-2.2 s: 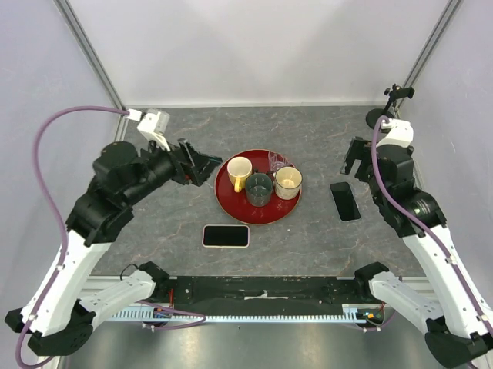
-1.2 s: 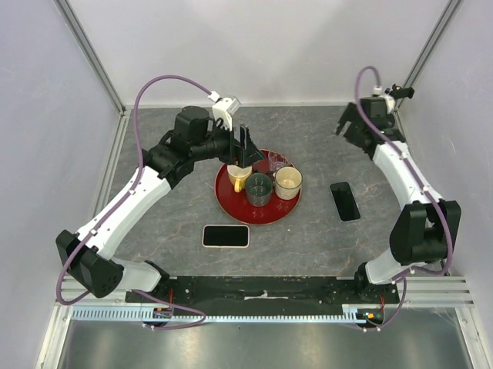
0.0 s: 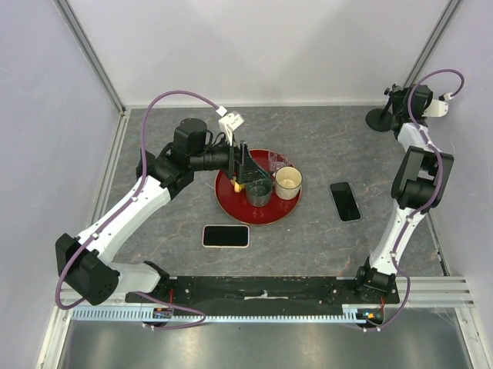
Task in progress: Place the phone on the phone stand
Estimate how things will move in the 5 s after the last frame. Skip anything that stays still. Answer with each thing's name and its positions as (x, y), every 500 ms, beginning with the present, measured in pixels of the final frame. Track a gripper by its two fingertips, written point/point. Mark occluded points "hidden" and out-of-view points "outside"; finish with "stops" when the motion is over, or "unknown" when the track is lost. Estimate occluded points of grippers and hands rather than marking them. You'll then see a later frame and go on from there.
black phone with light blue case: (345, 201) (345, 201) (345, 201) (345, 201) (345, 201) (345, 201) (345, 201) (345, 201) (345, 201) (337, 203) (334, 203)
black phone stand with round base: (387, 109) (385, 113) (383, 117) (359, 140) (333, 155) (329, 159) stops
robot's right gripper: (400, 90)/(400, 108) (396, 90)/(396, 102) (392, 96)/(392, 106) (361, 121)/(362, 131) (335, 136)/(336, 146) (321, 132)/(329, 153) (333, 159)/(356, 169) (362, 184)/(380, 202) (344, 193)/(360, 210) (324, 200)/(342, 213) (324, 197)/(345, 210)

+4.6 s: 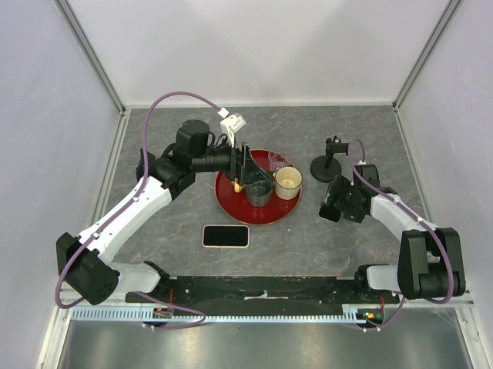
black phone with light blue case: (334, 203) (334, 203) (330, 208) (326, 214) (328, 207) (326, 191) (309, 179) (300, 177) (289, 172) (285, 176) (288, 187)
robot's left gripper: (258, 169)/(269, 177) (258, 169)/(269, 177) (258, 169)/(269, 177) (259, 170)/(270, 177) (285, 179)/(295, 186) (291, 194)/(302, 204) (287, 187)/(299, 200) (288, 192)/(290, 194) (276, 190)/(276, 190) (277, 188)/(277, 188) (281, 203)/(281, 203)
robot's right gripper: (323, 203)/(344, 216) (322, 198)/(343, 211) (324, 203)/(339, 211) (318, 211)/(334, 221) (317, 208)/(329, 220) (321, 190)/(329, 199) (302, 180)/(308, 188) (286, 180)/(294, 188) (298, 176)/(315, 180) (273, 214)/(288, 199) (274, 221)/(282, 201)

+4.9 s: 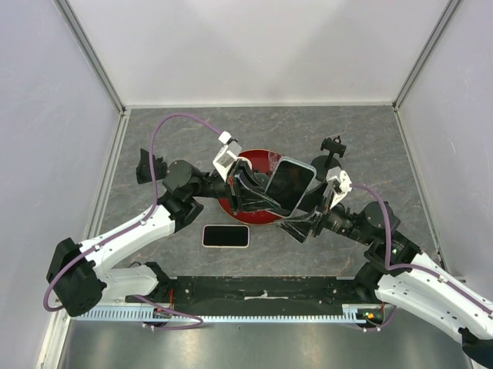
black phone with light blue case: (288, 187) (288, 187) (287, 178) (284, 191) (282, 202) (280, 208) (278, 210) (261, 185) (252, 175) (254, 179) (259, 182)
robot's left gripper: (281, 203)/(281, 203) (281, 203)/(281, 204) (282, 195)/(282, 196) (282, 187)/(281, 201) (283, 194)/(281, 204) (281, 199)/(281, 202) (281, 200)/(281, 201) (262, 170)/(262, 170) (249, 163)/(250, 164) (254, 168)/(255, 168) (261, 171)/(261, 172)
robot's right gripper: (274, 221)/(283, 201) (278, 209)/(285, 194) (275, 199)/(275, 199) (277, 213)/(278, 211) (283, 222)/(284, 221) (283, 228)/(284, 227) (281, 231)/(282, 229) (297, 214)/(321, 214) (342, 183)/(366, 192) (341, 161)/(354, 165) (342, 152)/(351, 154)

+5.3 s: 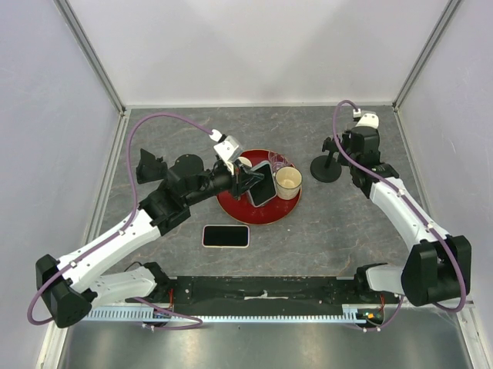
black phone with light blue case: (261, 184) (276, 184) (303, 173) (319, 165) (318, 160) (314, 161) (313, 160) (314, 162) (315, 164) (313, 166) (320, 168)
black phone stand with round base: (328, 160) (328, 162) (325, 172) (324, 178) (324, 178) (323, 177) (323, 177) stops
robot's left gripper: (262, 173)/(263, 173) (281, 175)/(282, 175) (315, 160)/(315, 160) (321, 155)/(321, 156) (319, 152)/(319, 153) (315, 153)/(315, 154) (315, 152)/(315, 152) (314, 154)/(314, 155) (316, 154)/(316, 155) (314, 157)/(314, 157) (322, 159)/(321, 160)
robot's right gripper: (342, 150)/(348, 151) (349, 155)/(349, 155) (344, 165)/(346, 165) (343, 169)/(358, 171) (342, 167)/(351, 168) (342, 169)/(349, 170) (341, 163)/(346, 163) (342, 161)/(342, 161) (339, 162)/(343, 162) (338, 165)/(343, 164) (339, 162)/(339, 162)

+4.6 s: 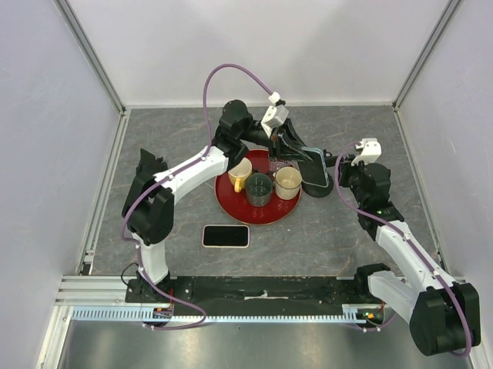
black phone with light blue case: (312, 167) (323, 168) (329, 169) (329, 170) (331, 178) (333, 184) (335, 192) (333, 191) (330, 189) (327, 189) (345, 186)
black phone stand with round base: (320, 175) (320, 174) (320, 176) (320, 180) (320, 185) (319, 192) (318, 198) (318, 199) (319, 199) (319, 199) (332, 193)
robot's left gripper: (314, 158)/(314, 158) (328, 159)/(328, 160) (332, 159)/(331, 160) (336, 164)/(335, 165) (337, 171)/(336, 171) (342, 175)/(341, 176) (343, 186)/(342, 186) (341, 183)/(340, 183) (336, 179)/(335, 179) (330, 179)/(330, 179) (350, 172)/(350, 173)
robot's right gripper: (339, 163)/(342, 163) (338, 163)/(338, 163) (338, 163)/(338, 163) (340, 171)/(340, 171) (336, 173)/(336, 173) (335, 179)/(335, 179) (335, 186)/(335, 186) (335, 185)/(335, 185) (334, 185)/(334, 185) (337, 186)/(337, 186) (357, 185)/(357, 185)

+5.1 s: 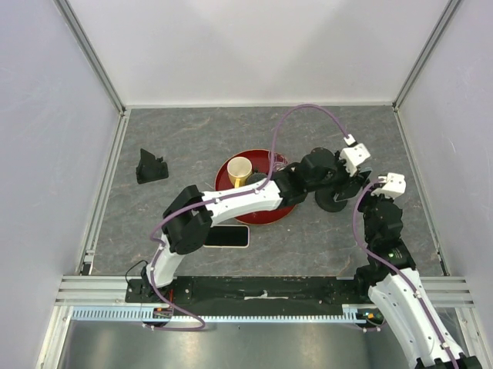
black phone with light blue case: (353, 185) hidden hidden hidden (310, 157) (309, 157) (310, 159) (316, 158) (339, 152) (372, 131) (386, 116)
black phone stand with round base: (337, 191) (322, 163) (319, 164) (317, 165) (315, 167) (316, 170) (317, 174) (319, 176) (336, 175) (368, 158) (380, 141)
robot's left gripper: (358, 172)/(359, 173) (337, 143)/(338, 144) (329, 145)/(330, 146) (314, 148)/(314, 149) (313, 150)/(313, 150) (312, 150)/(312, 151) (314, 150)/(314, 150) (317, 142)/(320, 153) (283, 128)/(298, 136) (268, 148)/(283, 159) (273, 163)/(287, 179)
robot's right gripper: (363, 185)/(363, 185) (342, 185)/(342, 185) (360, 178)/(373, 184) (339, 162)/(352, 165) (317, 158)/(326, 151) (310, 161)/(318, 154) (312, 160)/(317, 157) (317, 163)/(323, 161) (340, 159)/(346, 159) (372, 139)/(379, 141) (385, 120)/(392, 123)

